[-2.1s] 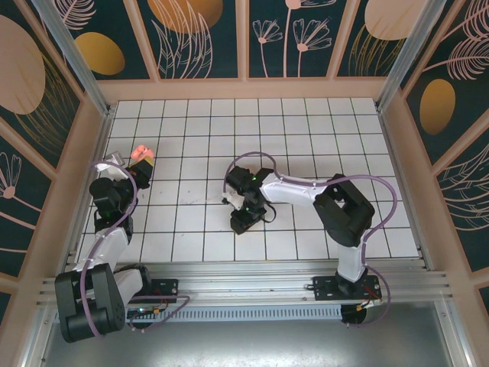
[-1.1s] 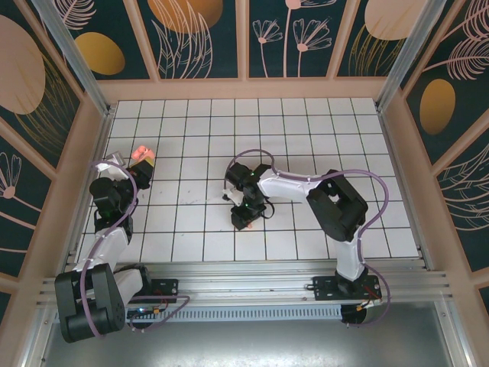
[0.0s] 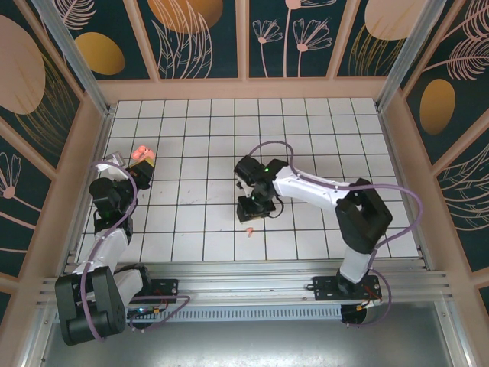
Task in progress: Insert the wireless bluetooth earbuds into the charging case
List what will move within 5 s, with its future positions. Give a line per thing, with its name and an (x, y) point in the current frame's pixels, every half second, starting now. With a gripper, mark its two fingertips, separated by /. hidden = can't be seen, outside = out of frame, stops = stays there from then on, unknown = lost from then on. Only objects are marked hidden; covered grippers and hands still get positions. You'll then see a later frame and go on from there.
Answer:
pink charging case: (142, 154) (142, 154) (142, 154) (142, 154) (142, 154) (144, 154) (156, 154) (185, 161) (203, 166) stops
pink earbud: (249, 232) (249, 232) (249, 232) (248, 232) (249, 232) (250, 232) hidden hidden (203, 162) (199, 165) (197, 164)
robot's left gripper: (145, 160)/(148, 159) (145, 160)/(148, 159) (145, 160)/(148, 159) (145, 160)/(148, 159) (145, 160)/(148, 159) (145, 160)/(148, 159) (158, 159)/(161, 160) (191, 168)/(194, 172) (205, 171)/(207, 175) stops
robot's right gripper: (244, 220)/(253, 218) (244, 231)/(253, 229) (244, 232)/(254, 230) (241, 228)/(251, 224) (244, 231)/(251, 228) (246, 231)/(251, 229) (235, 196)/(239, 195) (225, 159)/(228, 156) (206, 164)/(208, 159) (199, 167)/(200, 162) (198, 168)/(199, 163)

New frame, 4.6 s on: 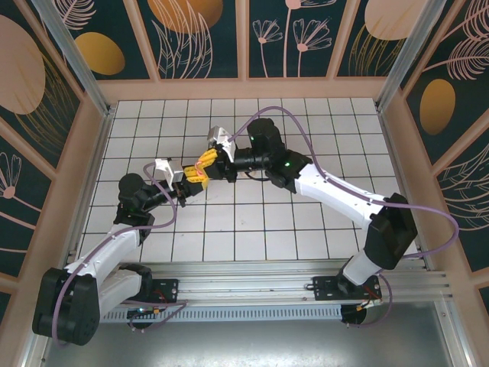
pink earbud: (199, 164) (197, 164) (198, 165) (198, 166) (200, 168) (202, 170) (202, 170) (202, 170) (202, 170) (203, 171) (206, 173)
robot's right gripper: (199, 167)/(200, 162) (198, 168)/(199, 163) (199, 170)/(200, 165) (201, 176)/(201, 169) (202, 180)/(202, 169) (211, 175)/(212, 157) (205, 172)/(210, 153) (206, 170)/(211, 152) (209, 167)/(214, 151) (209, 163)/(209, 151) (213, 169)/(212, 160)

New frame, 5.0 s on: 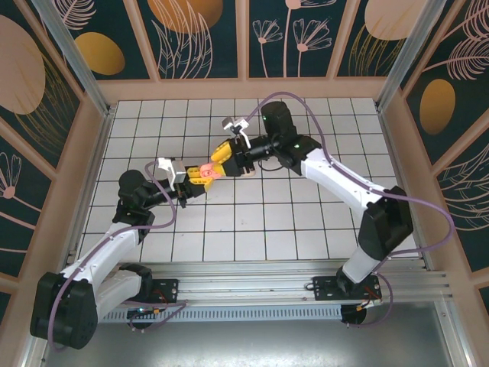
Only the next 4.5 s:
pink charging case: (210, 171) (210, 164) (212, 164) (217, 166) (223, 169) stops
robot's left gripper: (210, 173)/(211, 177) (208, 164)/(211, 167) (210, 169)/(212, 169) (216, 175)/(219, 174) (222, 173)/(225, 172) (220, 174)/(227, 171) (200, 167)/(212, 164) (127, 169)/(155, 160) (120, 187)/(147, 177) (124, 178)/(152, 170)
robot's right gripper: (214, 169)/(212, 160) (229, 156)/(233, 149) (248, 145)/(257, 143) (247, 148)/(256, 147) (246, 150)/(256, 149) (247, 153)/(257, 151) (258, 156)/(270, 154) (327, 166)/(353, 172) (328, 173)/(353, 178) (327, 167)/(352, 169)

